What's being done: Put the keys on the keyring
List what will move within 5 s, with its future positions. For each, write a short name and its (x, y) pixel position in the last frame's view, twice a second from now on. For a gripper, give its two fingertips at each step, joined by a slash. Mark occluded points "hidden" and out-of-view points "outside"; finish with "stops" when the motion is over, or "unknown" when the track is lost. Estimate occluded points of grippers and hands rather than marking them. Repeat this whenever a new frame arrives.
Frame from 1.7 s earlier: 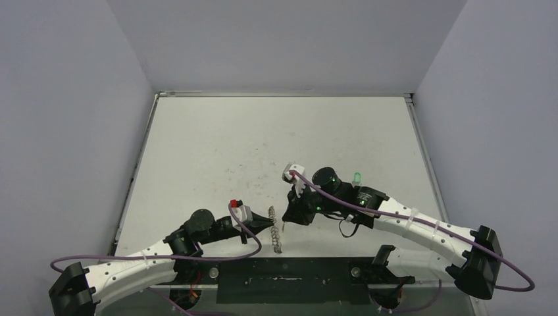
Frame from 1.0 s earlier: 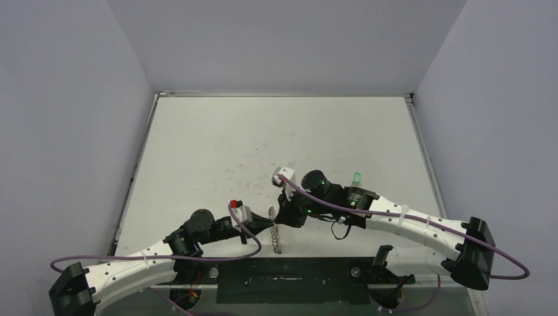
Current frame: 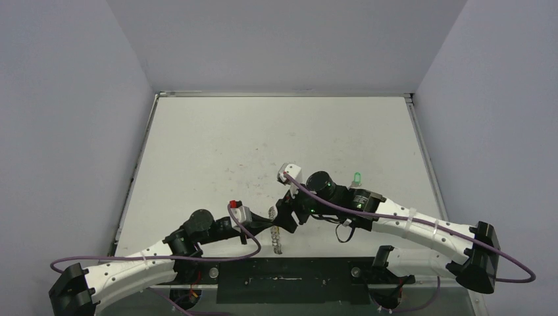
robot's right gripper: (273, 222)/(284, 205) (284, 227)/(289, 207) (275, 226)/(277, 214) (280, 228)/(281, 216) (279, 228)/(280, 218) (275, 231)/(275, 222) (283, 226)/(285, 211) (276, 227)/(277, 219) (276, 227)/(277, 216) (274, 229)/(275, 217) (273, 226)/(273, 224)

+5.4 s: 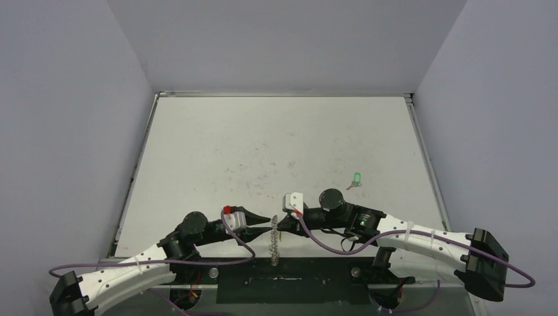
robot's right gripper: (277, 228)/(277, 225) (278, 226)/(278, 224) (279, 228)/(279, 226) (278, 229)/(278, 227) (278, 231)/(280, 215) (280, 224)/(281, 217) (279, 228)/(280, 215) (278, 232)/(278, 223) (279, 231)/(279, 228) (281, 230)/(284, 215) (278, 233)/(280, 219)

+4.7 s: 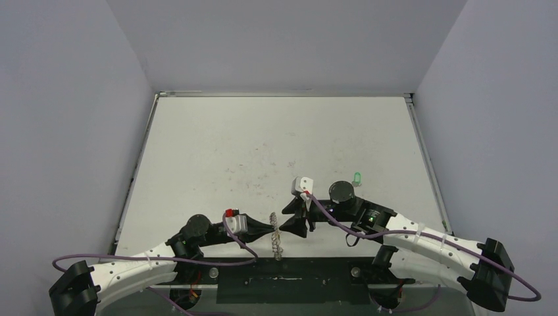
robot's right gripper: (279, 227)/(281, 212) (279, 235)/(280, 221) (277, 231)/(277, 222) (276, 231)/(276, 225) (277, 230)/(277, 227) (278, 224)/(278, 222) (274, 227)/(275, 225) (274, 227)/(275, 225) (278, 224)/(279, 214) (271, 225)/(271, 219) (273, 225)/(274, 222)

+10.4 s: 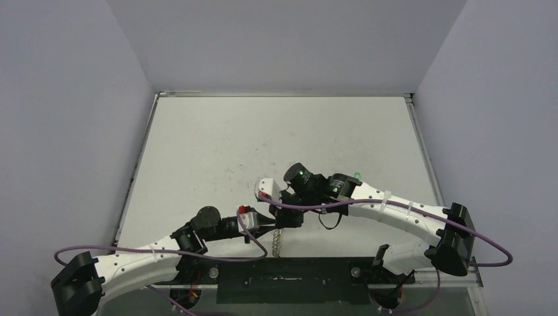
large metal keyring with small loops: (278, 234) (274, 241) (269, 248) (264, 251) (264, 251) (263, 251) (267, 247) (288, 224) stops
key with yellow tag: (280, 233) (270, 243) (259, 254) (255, 258) (255, 258) hidden hidden hidden hidden hidden hidden
robot's left gripper: (277, 221)/(278, 226) (278, 223)/(278, 225) (276, 220)/(277, 222) (271, 220)/(273, 226) (250, 206)/(270, 220) (234, 211)/(254, 207) (227, 207)/(248, 200) (229, 206)/(249, 199) (240, 215)/(254, 210) (254, 213)/(262, 214) (255, 212)/(264, 214)
robot's right gripper: (276, 227)/(276, 224) (276, 227)/(277, 225) (277, 223)/(279, 207) (282, 228)/(285, 212) (277, 230)/(290, 211) (272, 235)/(290, 217) (269, 236)/(284, 217) (290, 217)/(309, 201) (279, 216)/(291, 205) (275, 220)/(279, 215) (273, 220)/(274, 218)

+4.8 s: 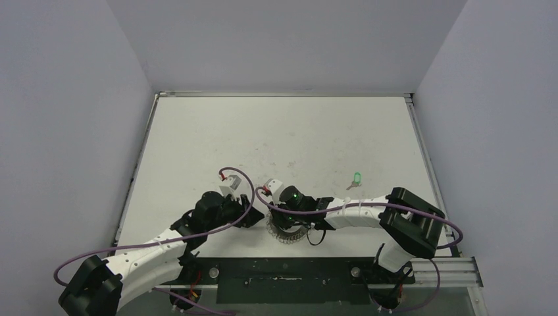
robot's left gripper: (254, 212)/(263, 214) (259, 214)/(266, 218) (255, 216)/(260, 222) (258, 211)/(265, 218) (260, 213)/(270, 219) (262, 218)/(269, 221) (263, 215)/(272, 219) (266, 213)/(271, 215) (266, 215)/(270, 217) (267, 214)/(268, 215) (266, 210)/(267, 212)
robot's right gripper: (273, 221)/(275, 219) (275, 220)/(276, 219) (276, 222)/(277, 221) (276, 217)/(277, 215) (283, 213)/(286, 211) (284, 214)/(287, 212) (285, 215)/(287, 212) (284, 217)/(287, 214) (284, 218)/(287, 215) (280, 219)/(291, 206) (279, 218)/(287, 204)

